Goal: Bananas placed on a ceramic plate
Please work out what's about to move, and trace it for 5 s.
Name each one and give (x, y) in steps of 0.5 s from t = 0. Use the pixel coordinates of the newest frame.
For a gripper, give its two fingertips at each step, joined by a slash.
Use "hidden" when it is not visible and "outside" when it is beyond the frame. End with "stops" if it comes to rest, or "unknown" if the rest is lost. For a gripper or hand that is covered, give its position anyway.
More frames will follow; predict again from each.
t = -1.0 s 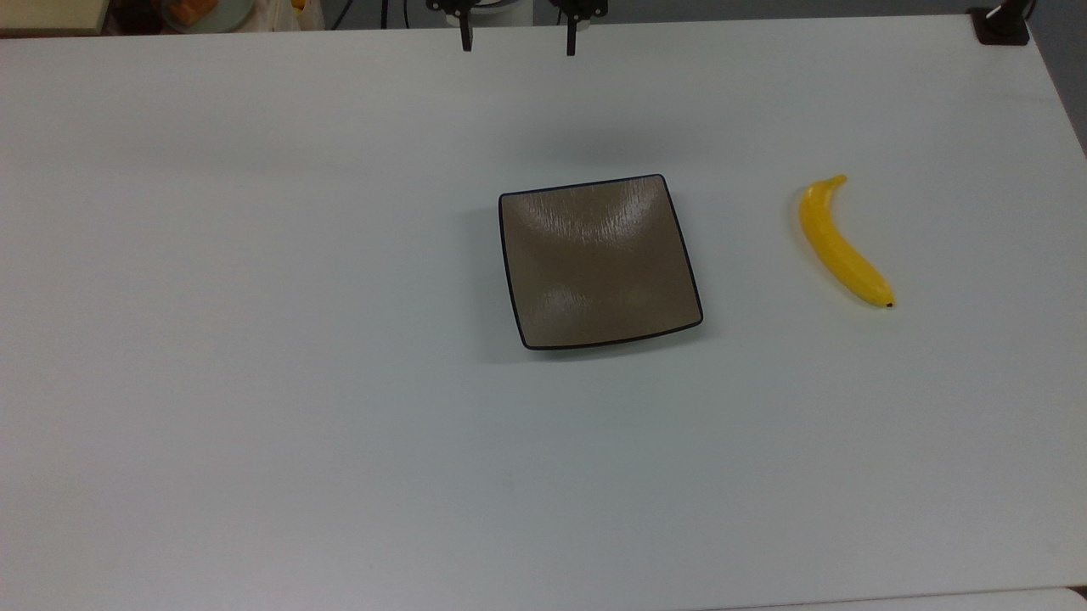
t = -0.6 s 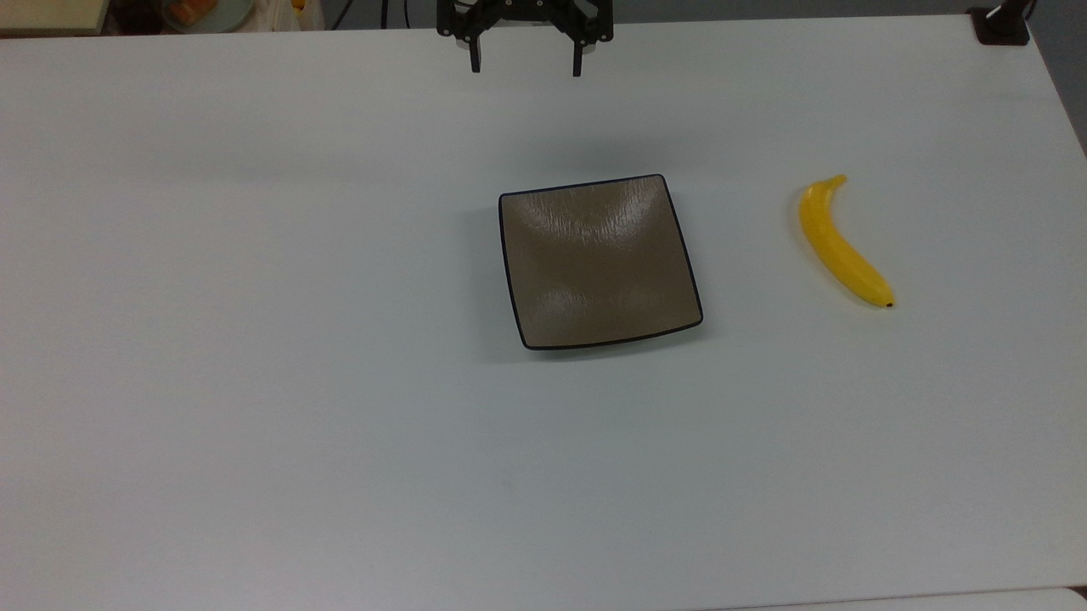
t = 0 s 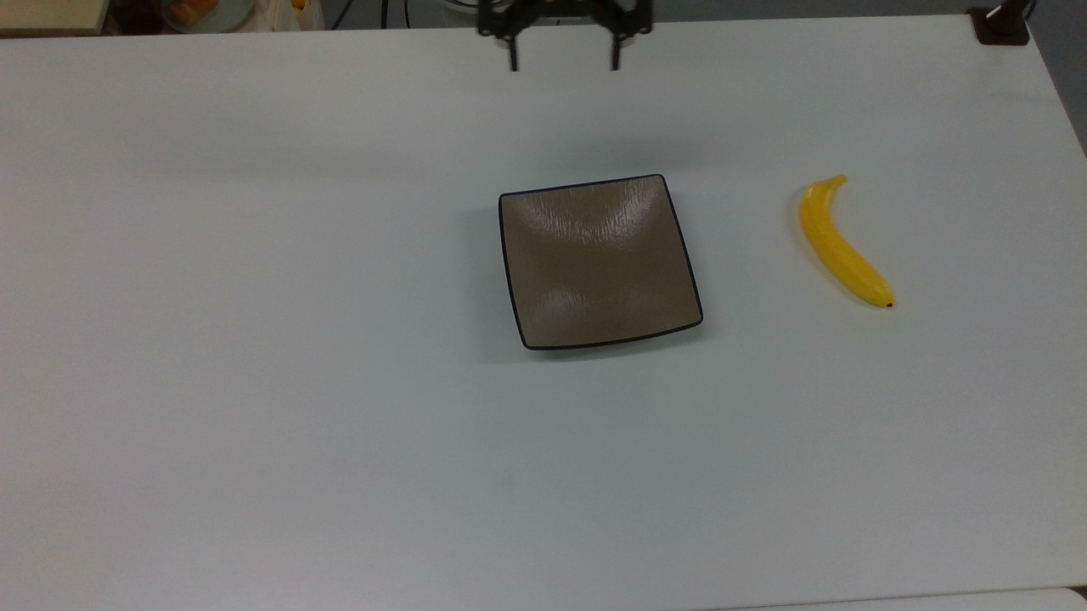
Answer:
yellow banana: (837, 246) (837, 246) (837, 246) (837, 246) (837, 246) (837, 246) (834, 248) (831, 253) (845, 244) (865, 189) (805, 123)
gripper: (521, 65)/(613, 64) (691, 62)/(783, 59) (774, 119)/(856, 113) (788, 204)/(862, 197) (782, 244)/(850, 236) (783, 250)/(848, 243) (791, 252)/(839, 246) (803, 252)/(828, 249) (815, 247)/(838, 243) (831, 190)/(858, 187) (782, 87)/(813, 81)

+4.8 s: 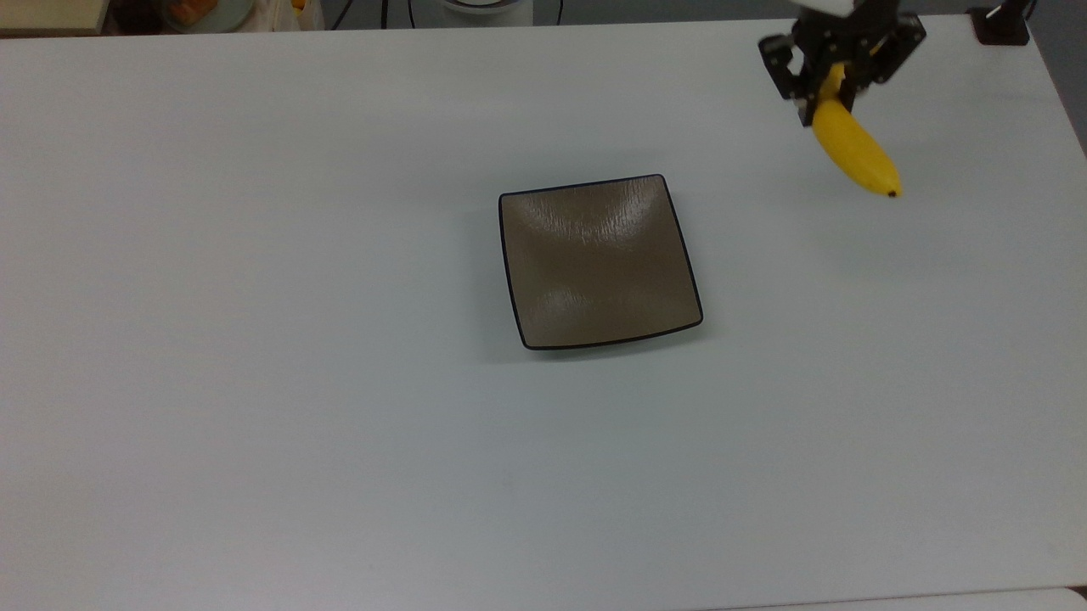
yellow banana: (846, 127) (736, 115) (636, 146) (613, 192) (603, 219) (600, 241) (601, 249) stops
gripper: (807, 121)/(838, 116) (711, 85)/(741, 77) (586, 138)/(614, 127) (583, 190)/(610, 180) (578, 226)/(604, 223) (577, 246)/(601, 248) (581, 256)/(603, 259) (582, 257)/(605, 260) (571, 254)/(615, 260) (567, 245)/(635, 252) (549, 148)/(631, 146)

